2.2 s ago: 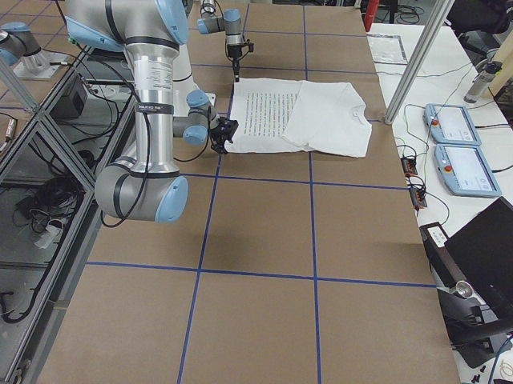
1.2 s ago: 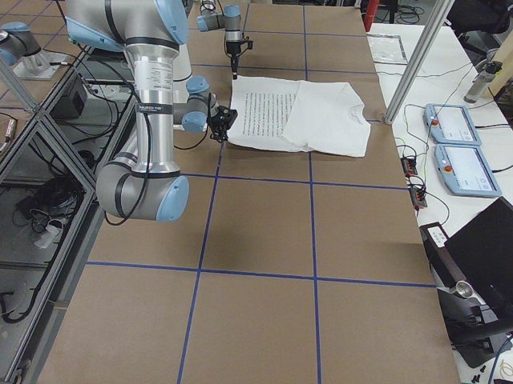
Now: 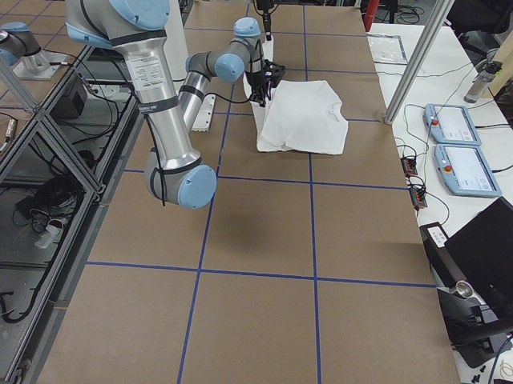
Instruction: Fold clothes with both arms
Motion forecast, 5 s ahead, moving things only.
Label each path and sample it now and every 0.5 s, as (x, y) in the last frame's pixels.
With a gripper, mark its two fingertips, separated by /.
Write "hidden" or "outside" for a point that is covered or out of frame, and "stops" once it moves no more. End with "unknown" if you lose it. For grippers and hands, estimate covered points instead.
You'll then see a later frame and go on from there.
white printed T-shirt: (298, 114) (304, 114) (307, 115) stops
robot's left gripper: (269, 42)/(269, 42) (295, 44)/(295, 44) (315, 60)/(315, 60) (323, 72)/(323, 72) (324, 75)/(324, 75) (314, 66)/(313, 71) (292, 70)/(290, 76) (286, 75)/(284, 81) (282, 78)/(281, 84) (279, 82)/(278, 87) (278, 84)/(278, 85)
robot's right gripper: (263, 106)/(263, 107) (299, 103)/(299, 104) (329, 113)/(328, 113) (338, 128)/(338, 128) (334, 133)/(334, 133) (332, 125)/(331, 136) stops

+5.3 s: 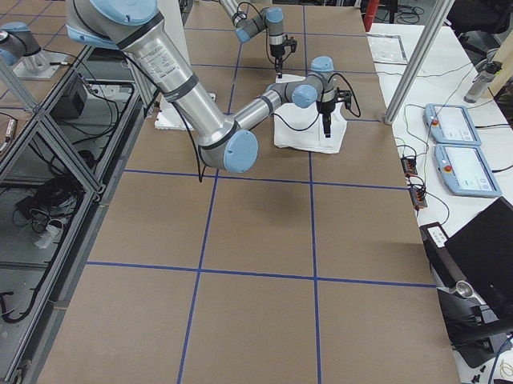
white printed T-shirt: (309, 115) (315, 108) (320, 100) (324, 94) stops
robot's left gripper: (281, 79)/(281, 79) (302, 62)/(302, 62) (331, 60)/(331, 60) (338, 57)/(338, 60) (333, 51)/(330, 59) stops
robot's right gripper: (328, 124)/(328, 137) (327, 123)/(327, 136) (325, 118)/(326, 132) (325, 111)/(325, 124) (328, 103)/(329, 115) (327, 105)/(329, 117) (326, 111)/(327, 120) (326, 112)/(327, 121) (326, 114)/(328, 122) (327, 117)/(327, 119) (322, 116)/(322, 117)

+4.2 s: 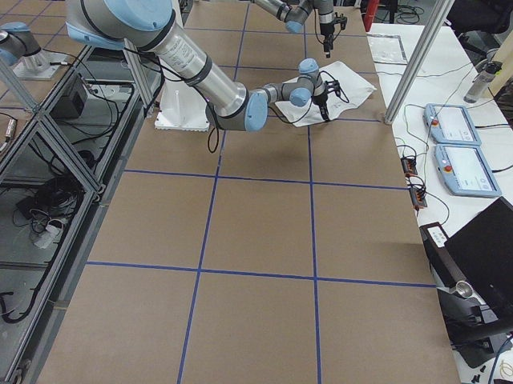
white printed T-shirt: (324, 94) (324, 93) (318, 98) (308, 106) (299, 114) stops
robot's right gripper: (327, 115)/(328, 122) (327, 115)/(327, 116) (313, 119)/(313, 119) (288, 123)/(288, 123) (276, 126)/(276, 128) (287, 113)/(287, 123) (309, 108)/(309, 117) (315, 116)/(315, 124) (312, 120)/(313, 128) (310, 123)/(313, 130) (312, 126)/(316, 132)

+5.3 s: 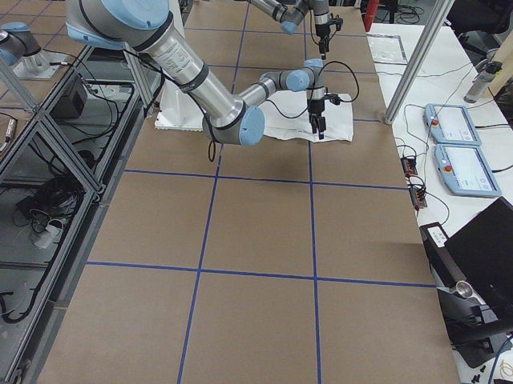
robot's left gripper: (327, 53)/(323, 61) (327, 53)/(323, 60) (327, 53)/(323, 60) (326, 53)/(322, 60) (325, 53)/(322, 60) (325, 53)/(322, 60) (325, 53)/(322, 60) (325, 53)/(322, 60) (325, 52)/(322, 59) (307, 56)/(305, 61) (278, 67)/(278, 70)
robot's right gripper: (314, 134)/(321, 139) (316, 138)/(323, 144) (300, 117)/(301, 126) (280, 113)/(279, 121) (268, 116)/(268, 122) (267, 117)/(266, 123) (262, 126)/(262, 132) (254, 133)/(253, 139) (256, 124)/(256, 133) (257, 117)/(255, 130) (252, 119)/(248, 135)

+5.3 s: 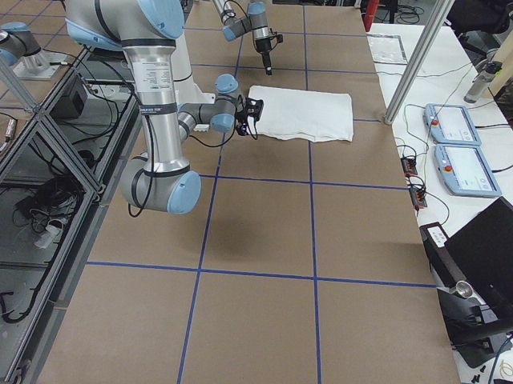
robot's left gripper: (269, 75)/(270, 76) (261, 83)/(262, 85) (258, 88)/(259, 89) (256, 90)/(257, 92) stops
robot's right gripper: (252, 118)/(247, 135) (252, 118)/(247, 134) (252, 117)/(247, 134) (252, 117)/(247, 134) (252, 118)/(247, 134) (251, 118)/(244, 134) (248, 115)/(236, 127) (249, 111)/(235, 122) (252, 111)/(238, 121) stops

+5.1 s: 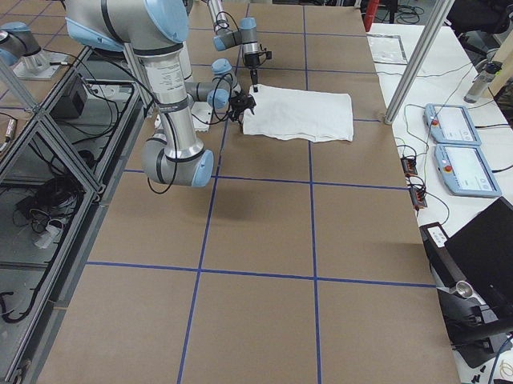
white printed T-shirt: (298, 114) (298, 114) (298, 114) (298, 114) (293, 113) (282, 109) (282, 109) (284, 110) (287, 111) (290, 112) (294, 113)
robot's left gripper: (256, 93)/(256, 94) (256, 93)/(256, 93) (256, 93)/(256, 93) (256, 93)/(256, 93) (255, 91)/(255, 91) (249, 77)/(249, 77) (242, 68)/(242, 68) (263, 67)/(263, 67) (294, 74)/(294, 74) (309, 89)/(309, 89) (312, 91)/(312, 93)
robot's right gripper: (253, 115)/(241, 124) (253, 117)/(241, 126) (252, 119)/(242, 126) (249, 120)/(248, 121) (249, 118)/(248, 118) (238, 103)/(237, 104) (235, 97)/(235, 97) (258, 94)/(257, 95) (289, 101)/(289, 102) (307, 114)/(307, 115) (311, 118)/(309, 120)

